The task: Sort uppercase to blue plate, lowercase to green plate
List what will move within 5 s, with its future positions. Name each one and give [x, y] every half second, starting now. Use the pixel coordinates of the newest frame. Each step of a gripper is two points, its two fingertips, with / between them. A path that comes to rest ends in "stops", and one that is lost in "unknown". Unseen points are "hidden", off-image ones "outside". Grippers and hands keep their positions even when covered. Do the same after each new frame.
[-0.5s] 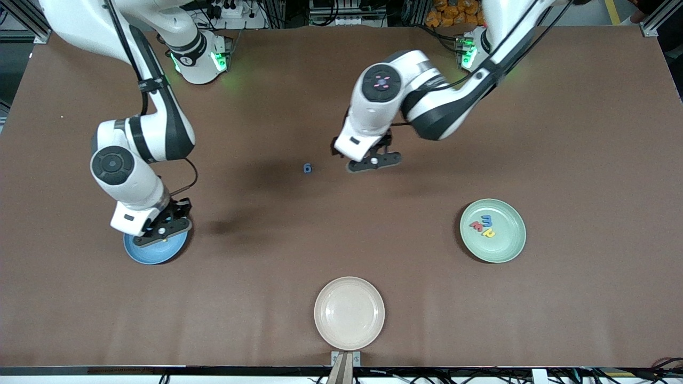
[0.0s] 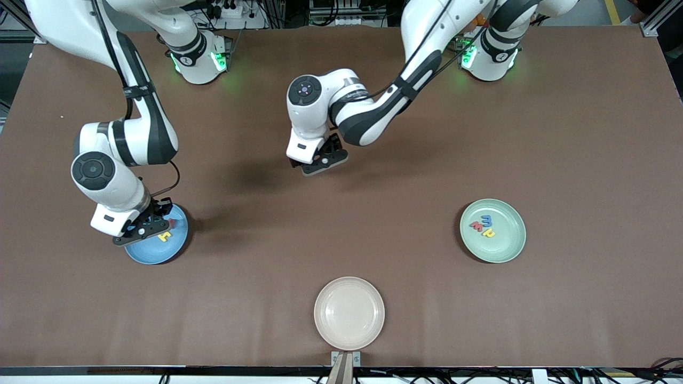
robot's left gripper: [303, 167]/[329, 156] [294, 173]/[320, 164] [295, 169]/[322, 165] [297, 168]/[324, 166] [299, 168]/[322, 167] [299, 168]/[321, 168] [299, 168]/[320, 168] [300, 169]/[320, 169] [301, 169]/[321, 169] [302, 170]/[320, 170] [307, 171]/[315, 171]
robot's right gripper: [148, 222]/[160, 218] [137, 223]/[167, 213] [136, 223]/[168, 212] [116, 206]/[151, 198] [91, 187]/[128, 181] [58, 162]/[99, 157] [34, 134]/[77, 130] [18, 131]/[64, 128] outside/[47, 132] stops

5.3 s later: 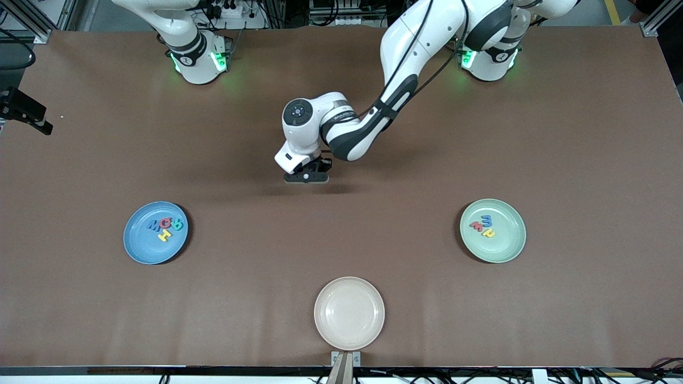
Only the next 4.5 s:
robot's left gripper: [307, 175]/[315, 175] [340, 198]/[349, 197] [418, 209]/[428, 210] [482, 225]/[491, 226] [476, 231]/[495, 234] [504, 218]/[545, 222] [520, 180]/[567, 185] [552, 159]/[601, 160] [569, 152]/[619, 153] [569, 150]/[618, 152]

